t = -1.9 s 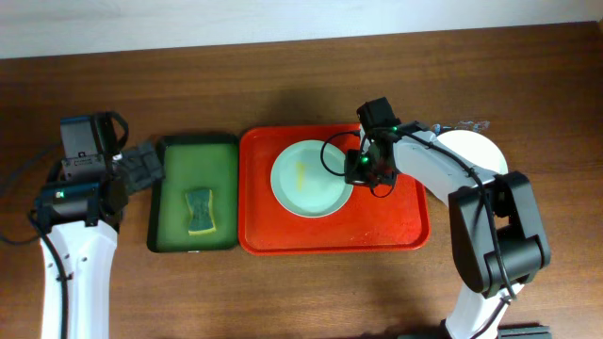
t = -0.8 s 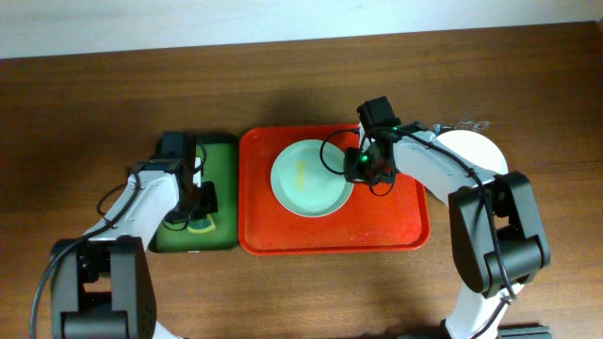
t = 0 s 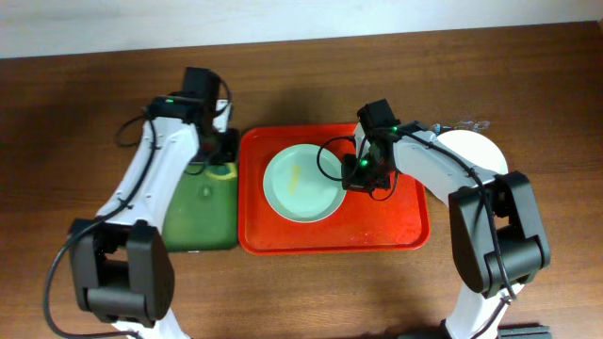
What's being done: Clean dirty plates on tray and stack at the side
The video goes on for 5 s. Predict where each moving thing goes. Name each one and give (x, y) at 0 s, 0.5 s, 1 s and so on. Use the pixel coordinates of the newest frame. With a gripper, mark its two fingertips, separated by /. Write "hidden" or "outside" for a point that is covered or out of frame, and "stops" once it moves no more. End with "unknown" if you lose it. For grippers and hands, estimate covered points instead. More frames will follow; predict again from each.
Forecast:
pale green plate: (304, 183) (302, 185) (302, 185) (302, 185) (302, 185) (302, 185) (302, 185) (302, 185) (300, 186) (220, 148) (217, 119)
green and yellow sponge: (221, 169) (282, 180) (293, 183) (290, 184) (288, 185) (285, 186) (237, 201) (194, 213) (193, 208) (193, 208) hidden
robot's left gripper: (226, 156)/(226, 156) (287, 170)/(287, 170) (297, 180)/(297, 180) (292, 181)/(292, 181) (300, 175)/(300, 175) (285, 179)/(285, 179) (282, 175)/(282, 175) (179, 201)/(201, 197) (87, 182)/(131, 148) stops
robot's right gripper: (345, 188)/(345, 188) (344, 189)/(344, 189) (344, 189)/(344, 189) (344, 189)/(344, 189) (344, 189)/(344, 189) (344, 189)/(344, 189) (344, 189)/(344, 189) (341, 188)/(346, 189) (340, 185)/(340, 185) (257, 142)/(257, 142) (210, 103)/(210, 103)

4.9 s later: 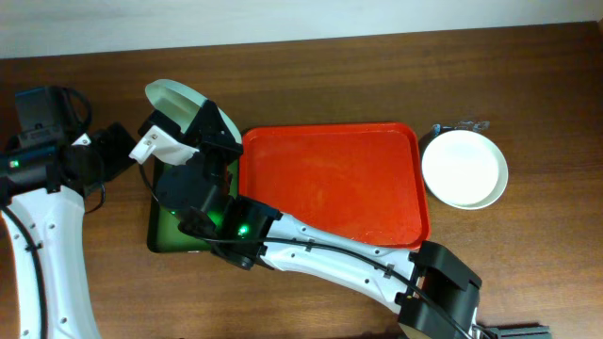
pale green plate: (193, 118) (311, 123) (422, 152) (464, 168) stops
robot's left gripper: (87, 182)/(132, 148) (87, 182)/(132, 148) (87, 182)/(132, 148) (87, 182)/(132, 148) (87, 182)/(132, 148) (87, 182)/(131, 148) (87, 182)/(131, 148) (87, 182)/(131, 148) (87, 182)/(131, 148) (65, 268)/(129, 248) (115, 210)/(162, 204)
robot's right gripper: (210, 103)/(210, 103) (296, 128)/(296, 128) (526, 178)/(526, 178) (444, 177)/(483, 192) (441, 176)/(481, 191) (431, 181)/(492, 167) (437, 191)/(499, 179) (411, 205)/(459, 199) stops

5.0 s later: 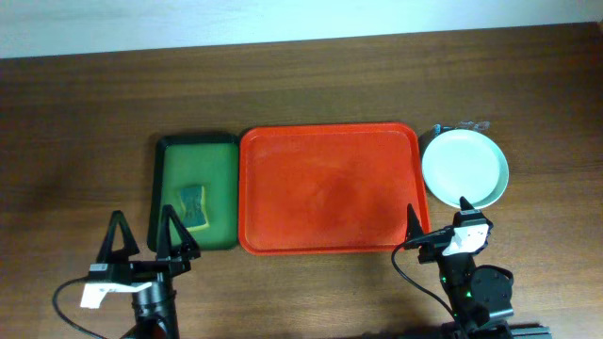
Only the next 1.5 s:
robot's left gripper: (115, 210)/(162, 204) (155, 220)/(205, 217) stops

